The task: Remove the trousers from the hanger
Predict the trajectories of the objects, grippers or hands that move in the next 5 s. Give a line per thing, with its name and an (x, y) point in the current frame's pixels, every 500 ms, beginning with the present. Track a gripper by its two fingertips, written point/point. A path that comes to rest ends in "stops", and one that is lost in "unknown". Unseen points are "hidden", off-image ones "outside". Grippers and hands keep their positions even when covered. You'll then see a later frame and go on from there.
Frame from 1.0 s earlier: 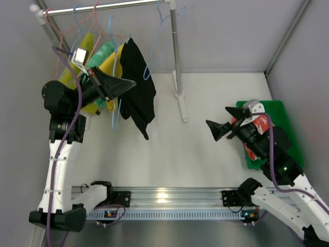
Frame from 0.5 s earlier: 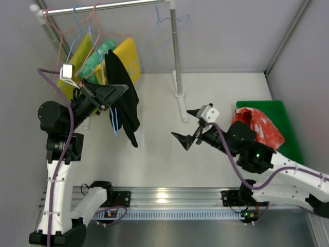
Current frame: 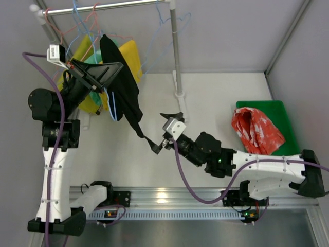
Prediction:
black trousers: (120, 84) (111, 72) (116, 76) (126, 85) (133, 86) (143, 89) (174, 97) (239, 78) (280, 83) (280, 101) (279, 113)
light blue wire hanger: (101, 67) (94, 57) (100, 60) (111, 67) (114, 67) (119, 72) (136, 90) (140, 103) (143, 109) (144, 104) (145, 102)
robot's left gripper: (121, 63)/(121, 63) (114, 48)/(114, 48) (118, 49)/(118, 49) (130, 59)/(130, 59) (131, 60)/(131, 60) (136, 68)/(136, 68) (149, 97)/(149, 97) (151, 115)/(151, 115) (151, 117)/(151, 117) (152, 112)/(152, 112) (153, 109)/(153, 109)
robot's right gripper: (144, 135)/(160, 114) (133, 124)/(148, 104) (116, 125)/(129, 104) (119, 106)/(136, 89) (136, 100)/(151, 87) (150, 87)/(151, 86) (168, 69)/(169, 68) (236, 35)/(237, 35) (326, 40)/(327, 40) (317, 70)/(318, 70) (296, 91)/(297, 91)

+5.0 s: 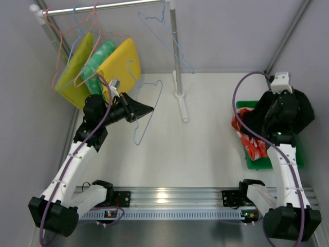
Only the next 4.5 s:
black trousers: (279, 113) (263, 119) (258, 123) stops
light blue wire hanger: (145, 101) (145, 101) (141, 102) (135, 93) (138, 64) (140, 45) (141, 41) (135, 43) stops
robot's left gripper: (153, 109)/(153, 109) (154, 109)/(154, 109) (151, 114)/(151, 114) (145, 104)/(145, 104) (148, 73)/(148, 73) (151, 52)/(151, 52) (148, 48)/(150, 48) (137, 62)/(151, 59) (116, 91)/(134, 97) (97, 116)/(118, 120)
robot's right gripper: (293, 93)/(294, 93) (263, 108)/(265, 108) (257, 124)/(277, 119) (254, 111)/(276, 103) (248, 110)/(271, 102) (244, 108)/(266, 101) (244, 109)/(266, 102) (243, 109)/(264, 101) (238, 108)/(258, 102) (234, 117)/(253, 111)

